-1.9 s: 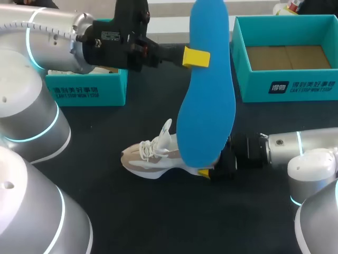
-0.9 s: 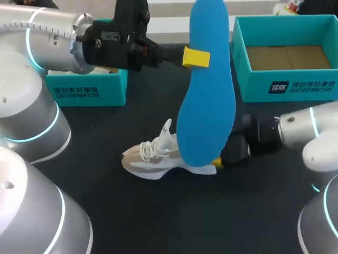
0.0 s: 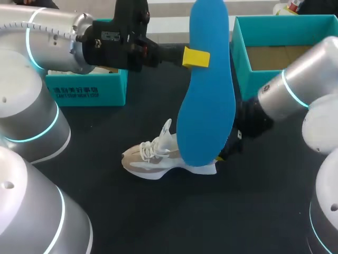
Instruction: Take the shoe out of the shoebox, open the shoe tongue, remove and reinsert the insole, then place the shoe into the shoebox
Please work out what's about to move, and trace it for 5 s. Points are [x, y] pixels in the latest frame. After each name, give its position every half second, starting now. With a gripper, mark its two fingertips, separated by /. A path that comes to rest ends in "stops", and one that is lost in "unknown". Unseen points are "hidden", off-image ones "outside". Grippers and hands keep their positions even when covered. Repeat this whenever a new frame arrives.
white and beige sneaker: [172, 156] [172, 156] [172, 156] [172, 156] [172, 156] [172, 156] [172, 156] [170, 152] [166, 137] [169, 134] [178, 134]
robot's right gripper: [214, 159]/[217, 137] [213, 151]/[213, 129] [210, 152]/[209, 128] [207, 151]/[207, 128] [206, 151]/[206, 128] [196, 146]/[196, 123] [186, 150]/[186, 134] [187, 146]/[187, 145] [186, 132]/[187, 131] [190, 133]/[191, 132] [193, 134]/[194, 134]

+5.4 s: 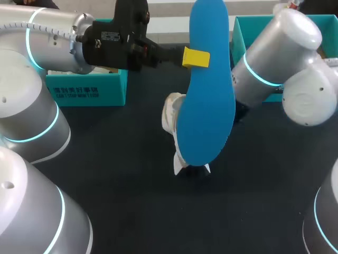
white and beige sneaker: [185, 133] [186, 136] [186, 139] [186, 143] [185, 146] stops
robot's right gripper: [199, 141]/[200, 141] [201, 139]/[202, 139] [197, 142]/[198, 142] [197, 152]/[198, 152] [187, 148]/[200, 149] [190, 137]/[213, 142] [187, 122]/[209, 131] [209, 111]/[223, 126] [213, 100]/[221, 117] [218, 75]/[221, 96] [218, 73]/[223, 94]

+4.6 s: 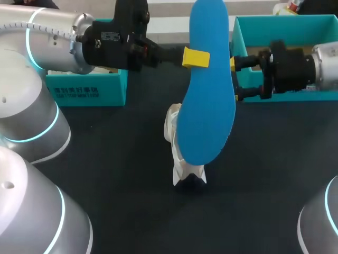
blue and black insole: [208, 85] [203, 80] [183, 68] [172, 72] [167, 86] [169, 91] [171, 96] [170, 101] [175, 102] [184, 100] [190, 97]
robot's left gripper: [209, 62]/[209, 62] [205, 65]/[205, 65] [178, 64]/[178, 65] [173, 63]/[173, 65] [165, 82]/[164, 84] [167, 98]/[167, 99] [167, 102]/[167, 103] [164, 115]/[164, 115] [175, 114]/[175, 115] [187, 112]/[187, 113] [191, 112]/[190, 114]
robot's right gripper: [219, 73]/[222, 95] [219, 73]/[223, 95] [219, 73]/[223, 95] [219, 73]/[223, 95] [219, 73]/[223, 95] [219, 73]/[223, 95] [219, 72]/[223, 95] [212, 77]/[215, 99] [196, 84]/[198, 106] [188, 88]/[189, 96] [189, 91]/[189, 92]

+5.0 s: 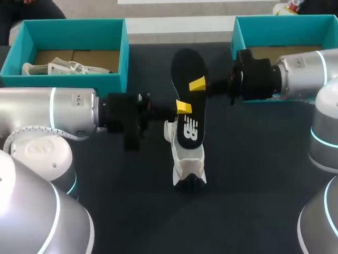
blue and black insole: [190, 97] [193, 101] [189, 105] [186, 109] [183, 111] [182, 111] [181, 111] [180, 111] [181, 110] [181, 110] [184, 109]
robot's left gripper: [191, 112]/[190, 114] [173, 99]/[166, 115] [172, 85]/[154, 107] [177, 83]/[154, 104] [185, 72]/[156, 91] [191, 73]/[157, 87] [192, 71]/[156, 81] [193, 70]/[156, 78] [197, 67]/[160, 75] [199, 61]/[164, 75] [176, 61]/[146, 81]
robot's right gripper: [189, 91]/[189, 92] [192, 94]/[192, 95] [189, 100]/[189, 101] [185, 101]/[186, 102] [183, 104]/[183, 105] [181, 104]/[181, 105] [179, 105]/[179, 105] [179, 105]/[179, 106] [179, 103]/[180, 104] [180, 103]/[180, 104] [183, 102]/[183, 103]

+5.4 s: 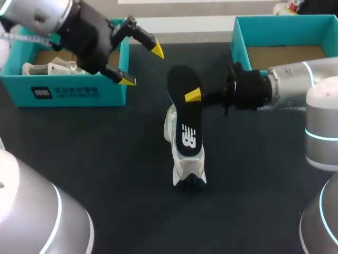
blue and black insole: [186, 109] [187, 109] [188, 108] [185, 110] [180, 113] [176, 115] [174, 116] [174, 116] [173, 116] [167, 115] [156, 113]
robot's left gripper: [161, 59]/[136, 83] [156, 64]/[137, 90] [150, 83]/[136, 106] [148, 86]/[144, 110] [152, 92]/[151, 115] [170, 87]/[169, 107] [182, 96]/[182, 101] [182, 99]/[182, 102] [182, 99]/[182, 101] [176, 101]/[176, 102] [164, 104]/[164, 107]
robot's right gripper: [185, 102]/[185, 103] [187, 102]/[187, 103] [187, 102]/[187, 103] [186, 103]/[186, 104] [180, 107]/[180, 108] [175, 108]/[175, 109] [173, 109]/[173, 109] [174, 108]/[174, 109] [174, 107]/[174, 110] [184, 101]/[186, 118] [203, 97]/[210, 105]

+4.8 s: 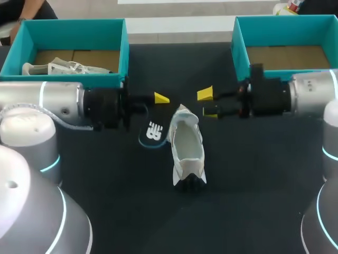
blue and black insole: [160, 115] [151, 111] [151, 111] [151, 111] [145, 108] [153, 115] [156, 119] [160, 127] [170, 138] [174, 141] [177, 146]
robot's left gripper: [169, 104]/[169, 106] [162, 104]/[162, 106] [163, 104]/[162, 106] [163, 104]/[162, 106] [160, 107]/[160, 110] [168, 120]/[168, 123] [172, 123]/[173, 125] [174, 132]/[175, 134] [182, 142]/[183, 144] [184, 145]/[184, 147] [186, 146]/[186, 148]
robot's right gripper: [197, 100]/[202, 113] [206, 100]/[213, 106] [203, 101]/[212, 95] [199, 105]/[204, 89] [208, 113]/[211, 88] [211, 125]/[213, 95] [211, 127]/[214, 97] [218, 142]/[215, 111] [220, 152]/[215, 123] [212, 153]/[208, 125] [211, 152]/[206, 125]

